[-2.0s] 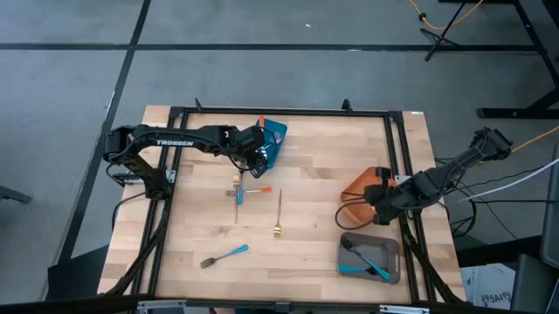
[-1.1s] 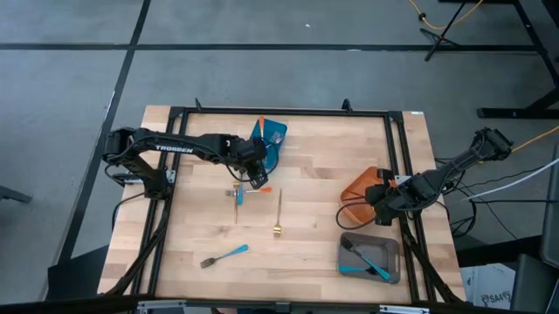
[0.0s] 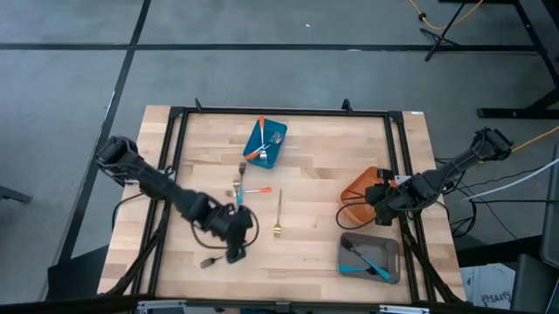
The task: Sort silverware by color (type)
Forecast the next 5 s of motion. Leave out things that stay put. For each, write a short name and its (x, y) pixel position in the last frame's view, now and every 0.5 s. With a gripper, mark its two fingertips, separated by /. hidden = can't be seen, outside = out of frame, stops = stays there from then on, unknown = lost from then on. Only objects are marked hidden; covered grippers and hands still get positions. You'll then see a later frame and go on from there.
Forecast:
black fork with blue handle: (224, 256) (224, 256) (224, 256) (224, 256) (224, 256) (248, 245) (277, 230) (302, 195) (312, 170) stops
robot's left gripper: (246, 237)/(247, 241) (227, 255)/(227, 259) (225, 253)/(226, 258) (225, 253)/(225, 257) (223, 255)/(223, 259) (228, 252)/(228, 252) (273, 237)/(273, 237) (309, 194)/(309, 195) (314, 166)/(315, 166) stops
robot's right gripper: (368, 200)/(368, 195) (367, 200)/(368, 196) (367, 200)/(368, 196) (367, 200)/(368, 196) (367, 200)/(368, 196) (366, 203)/(367, 198) (350, 206)/(350, 201) (338, 199)/(338, 194) (326, 175)/(329, 170) (314, 167)/(316, 163) (310, 162)/(312, 158)

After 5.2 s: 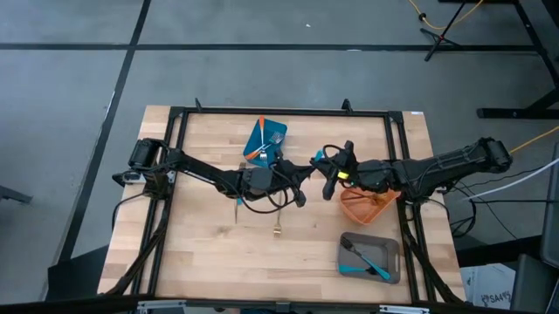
black fork with blue handle: (314, 167) (316, 167) (330, 188) (354, 233) (365, 256) (364, 261) stops
robot's left gripper: (314, 167)/(315, 167) (315, 168)/(316, 170) (311, 173)/(313, 178) (309, 176)/(311, 181) (309, 178)/(311, 182) (309, 178)/(311, 183) (309, 178)/(311, 183) (309, 178)/(311, 183) (308, 178)/(310, 183) (296, 176)/(298, 181) (267, 174)/(269, 179)
robot's right gripper: (311, 160)/(312, 160) (310, 164)/(310, 164) (324, 177)/(324, 177) (346, 231)/(346, 231) (362, 252)/(362, 252) (361, 256)/(361, 256) (361, 258)/(362, 254) stops

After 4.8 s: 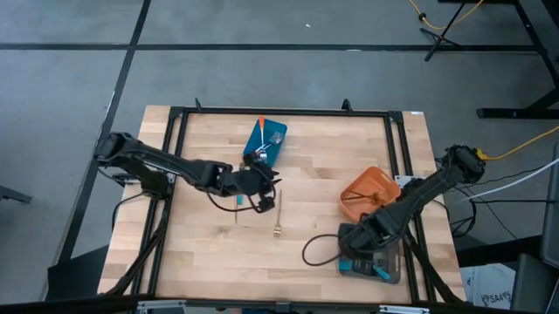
gold fork: (279, 214) (279, 214) (279, 214) (279, 214) (279, 214) (279, 214) (280, 213) (283, 211) (286, 209) (289, 206) (315, 198)
robot's left gripper: (280, 174)/(282, 179) (256, 178)/(258, 182) (256, 178)/(258, 182) (245, 177)/(247, 182) (234, 176)/(236, 181) stops
robot's right gripper: (359, 256)/(360, 251) (349, 245)/(350, 240) (301, 201)/(304, 197) (283, 207)/(286, 204) (279, 213)/(282, 210) (277, 213)/(280, 211) (276, 215)/(279, 212) (282, 214)/(285, 211) (290, 210)/(290, 210) (292, 211)/(292, 211) (307, 198)/(307, 198)

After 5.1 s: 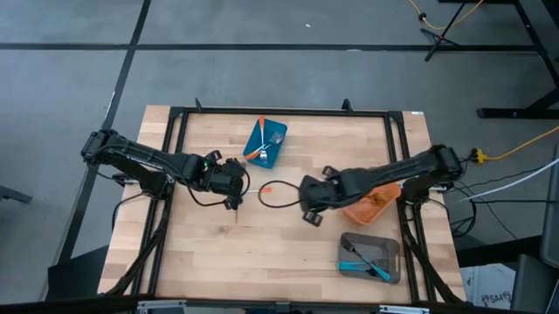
gold fork: (321, 196) (350, 183) (359, 194) (357, 200) (362, 200) stops
robot's right gripper: (311, 197)/(311, 197) (345, 180)/(345, 180) (359, 194)/(359, 194) (356, 202)/(356, 202) (357, 202)/(357, 202) (357, 199)/(357, 198) stops

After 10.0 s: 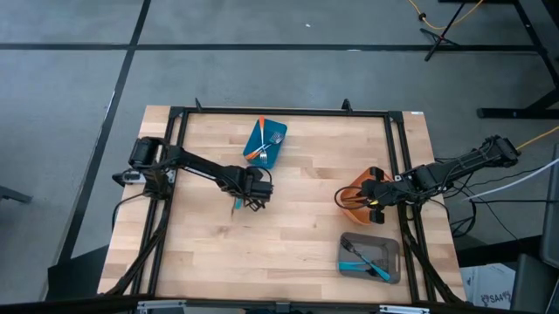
black fork with blue handle: (244, 188) (245, 189) (245, 189) (246, 189) (246, 188) (246, 188) (269, 192) (293, 197) (299, 197) (306, 197) (308, 198)
robot's left gripper: (247, 189)/(247, 189) (252, 191)/(252, 192) (247, 182)/(249, 184) (247, 182)/(251, 185) (248, 184)/(250, 187) (249, 185)/(249, 185) (266, 190)/(266, 190) (296, 196)/(296, 196) (310, 186)/(310, 186) (313, 193)/(313, 193) (314, 195)/(314, 196)
robot's right gripper: (356, 201)/(357, 196) (356, 201)/(357, 196) (356, 201)/(357, 196) (356, 201)/(357, 196) (356, 201)/(357, 196) (356, 201)/(356, 196) (350, 200)/(350, 195) (329, 203)/(328, 196) (318, 202)/(317, 196) (314, 194)/(315, 187) (314, 198)/(314, 191)

